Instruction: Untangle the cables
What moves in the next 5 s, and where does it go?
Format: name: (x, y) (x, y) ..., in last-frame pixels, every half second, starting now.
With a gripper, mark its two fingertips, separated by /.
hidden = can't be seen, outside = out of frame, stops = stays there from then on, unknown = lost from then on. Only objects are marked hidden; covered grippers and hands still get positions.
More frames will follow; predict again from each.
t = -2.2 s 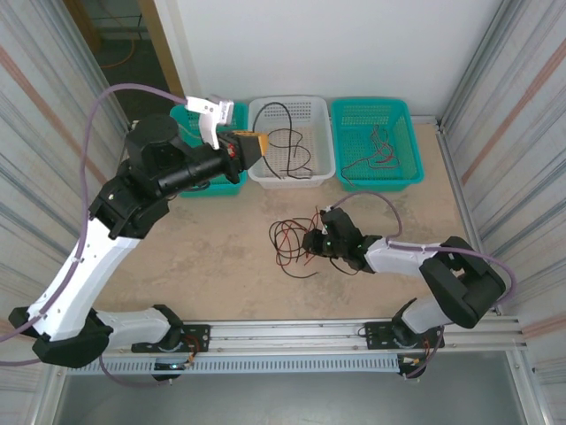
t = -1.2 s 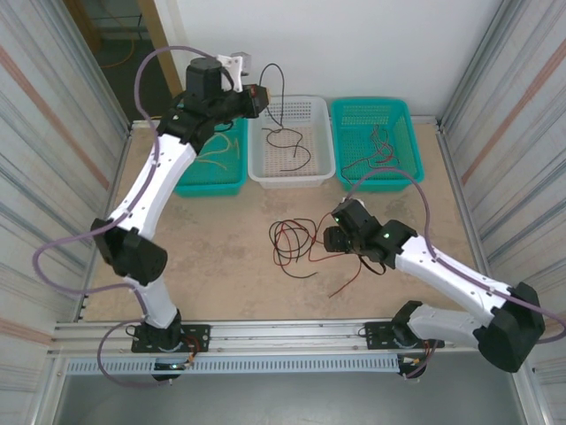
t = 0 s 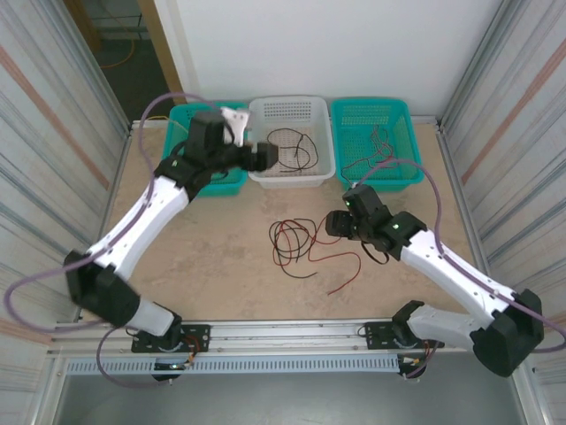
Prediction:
red cable: (290, 239) (290, 239) (290, 239) (289, 235) (286, 222) (281, 198) (277, 195) (281, 187) (295, 169) (302, 155) (304, 147)
black cable: (291, 235) (291, 235) (291, 235) (291, 234) (291, 233) (291, 233) (285, 226) (277, 225) stops
black cable: (291, 250) (291, 250) (291, 250) (290, 248) (286, 248) (279, 251) (287, 256) stops
robot's left gripper: (253, 145)/(277, 150) (249, 208)/(254, 210) (270, 232)/(279, 236) (281, 233)/(282, 233) (286, 198)/(286, 199) (273, 168)/(273, 169) (272, 159)/(273, 159) (260, 151)/(269, 159) (263, 183)/(274, 192) (281, 193)/(291, 201) (294, 197)/(294, 197)
robot's right gripper: (332, 222)/(354, 223) (322, 222)/(343, 224) (326, 231)/(346, 234) (320, 225)/(339, 229) (306, 208)/(325, 209) (297, 190)/(317, 183) (267, 196)/(275, 188) (274, 187)/(274, 187) (292, 157)/(292, 157) (294, 142)/(295, 141) (296, 132)/(296, 132)

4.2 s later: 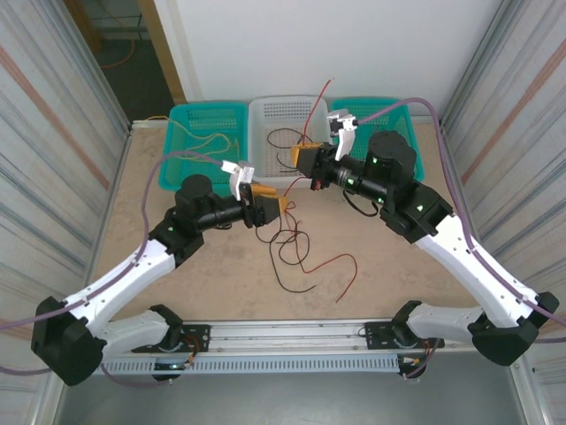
red cable: (301, 161) (302, 151) (305, 144) (309, 136) (343, 107) (358, 108) (357, 132) (359, 147) stops
robot's left gripper: (276, 192)/(286, 201) (286, 195)/(290, 198) (297, 201)/(297, 202) (295, 204)/(299, 208) (280, 205)/(289, 213) (264, 205)/(276, 212) (252, 212)/(265, 218) (250, 218)/(263, 223) (247, 223)/(258, 225) (243, 223)/(253, 224) (237, 220)/(247, 221)
robot's right gripper: (294, 149)/(294, 149) (294, 140)/(295, 140) (295, 125)/(296, 125) (299, 117)/(299, 117) (325, 98)/(326, 98) (386, 54)/(387, 54) (389, 70)/(393, 73) (383, 87)/(390, 94) (306, 167)/(322, 168) (300, 231)/(313, 230) (291, 220)/(299, 219)

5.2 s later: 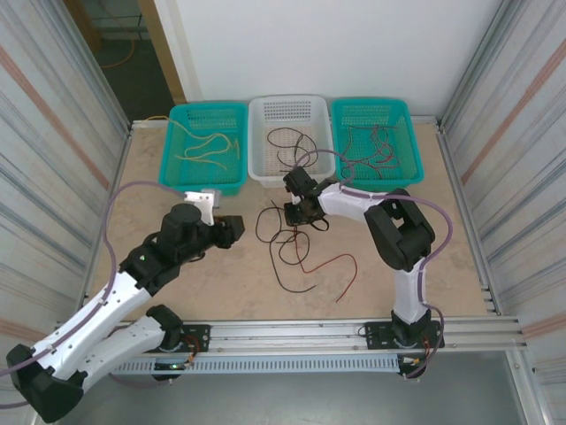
black cable: (276, 225) (277, 223) (275, 207) (279, 198) (279, 193) (280, 182) (278, 170) (275, 163) (274, 156) (277, 149) (280, 142)
black cable: (290, 257) (290, 257) (282, 254) (278, 243) (278, 238) (281, 218) (282, 212) (278, 224) (276, 230) stops
red cable: (326, 260) (326, 260) (316, 262) (313, 257) (313, 257) (312, 250) (308, 243) (305, 240) stops
robot's left gripper: (232, 218)/(244, 219) (227, 220)/(239, 220) (233, 207)/(249, 209) (252, 198)/(267, 201) (263, 192)/(273, 193) (269, 171)/(269, 171) (267, 167)/(268, 168) (259, 159)/(260, 159) (244, 150)/(244, 151) (251, 139)/(251, 139) (260, 138)/(261, 138)
robot's right gripper: (291, 219)/(297, 218) (296, 219)/(297, 219) (289, 198)/(290, 198) (294, 184)/(295, 184) (296, 183)/(297, 182) (294, 189)/(300, 186) (298, 203)/(305, 201) (300, 227)/(306, 227) (300, 208)/(311, 207) (302, 185)/(320, 180) (292, 154)/(314, 151)

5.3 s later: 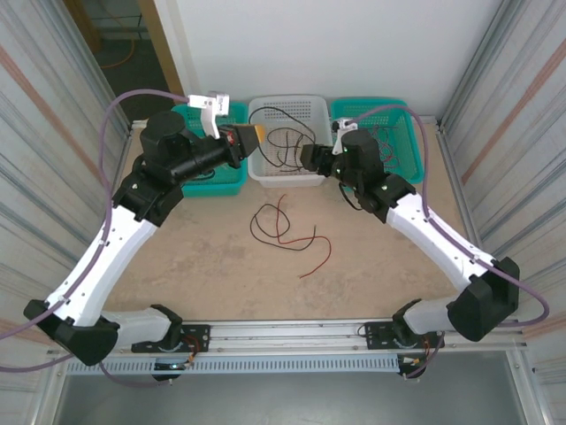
black cable: (282, 138) (286, 143) (291, 149) stops
black cable: (276, 230) (276, 230) (276, 230) (276, 230) (276, 230) (276, 230) (276, 231) (278, 233) (281, 232) (283, 220) (283, 210)
robot's left gripper: (262, 129)/(263, 129) (256, 96)/(257, 95) (270, 110)/(287, 104) (253, 114)/(270, 111) (226, 173)/(233, 173) (217, 197)/(217, 197) (211, 203)/(212, 203) (209, 202)/(213, 202) (214, 204)/(227, 204) (229, 214)/(240, 215) (255, 207)/(264, 213)
robot's right gripper: (306, 149)/(325, 150) (332, 180)/(350, 184) (331, 197)/(350, 199) (302, 223)/(320, 220) (275, 229)/(289, 224) (256, 220)/(267, 214) (257, 221)/(263, 218) (261, 225)/(262, 224) (266, 192)/(267, 192) (274, 165)/(275, 165) (276, 156)/(277, 155)

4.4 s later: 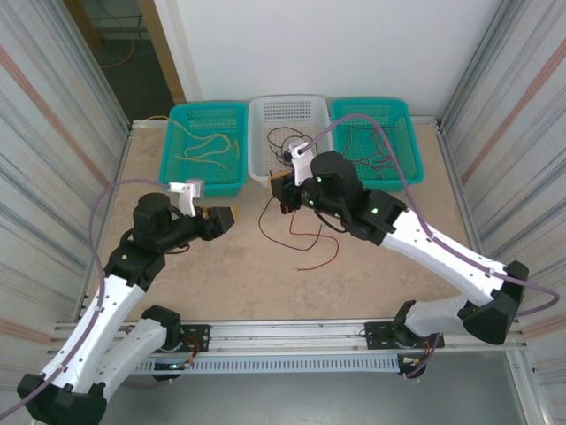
black cable: (283, 223) (283, 213) (283, 203) (282, 194) (294, 183) (295, 193) (287, 182) (277, 167) (268, 152) (263, 138) (270, 118)
robot's left gripper: (225, 210)/(237, 211) (242, 206)/(253, 210) (263, 204)/(274, 209) (279, 204)/(279, 204) (268, 212)/(269, 213) (264, 216)/(264, 217) (250, 173)/(250, 174) (238, 141)/(239, 141) (247, 131)/(248, 131) (243, 106)/(243, 106) (268, 101)/(269, 101)
robot's right gripper: (271, 179)/(272, 179) (278, 156)/(278, 156) (275, 150)/(276, 149) (283, 144)/(284, 143) (344, 103)/(344, 103) (359, 112)/(360, 113) (319, 142)/(336, 146) (292, 173)/(308, 165) (269, 186)/(285, 176) (270, 186)/(272, 185) (266, 191)/(270, 188)

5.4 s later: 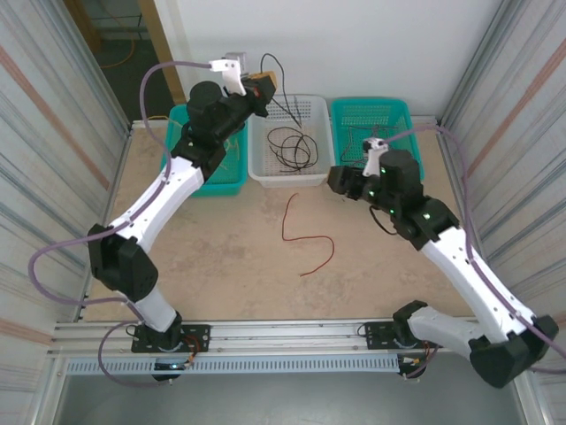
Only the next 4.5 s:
black cable: (279, 90) (279, 121) (279, 149) stops
red cable: (307, 237) (307, 237) (307, 237) (307, 237) (307, 237) (307, 237) (302, 238) (282, 241) (263, 244) (249, 245)
robot's left gripper: (272, 75)/(273, 75) (281, 82)/(282, 82) (280, 100)/(297, 103) (253, 124)/(269, 130) (225, 200)/(240, 204) (219, 218)/(233, 221) (227, 220)/(240, 221) (230, 217)/(242, 218) (231, 218)/(246, 216) (234, 210)/(246, 205)
robot's right gripper: (330, 171)/(346, 172) (356, 186)/(371, 188) (354, 190)/(370, 193) (316, 229)/(334, 228) (307, 234)/(328, 229) (307, 221)/(325, 219) (301, 238)/(319, 234) (305, 256)/(311, 253) (282, 239)/(282, 238) (259, 230)/(260, 230)

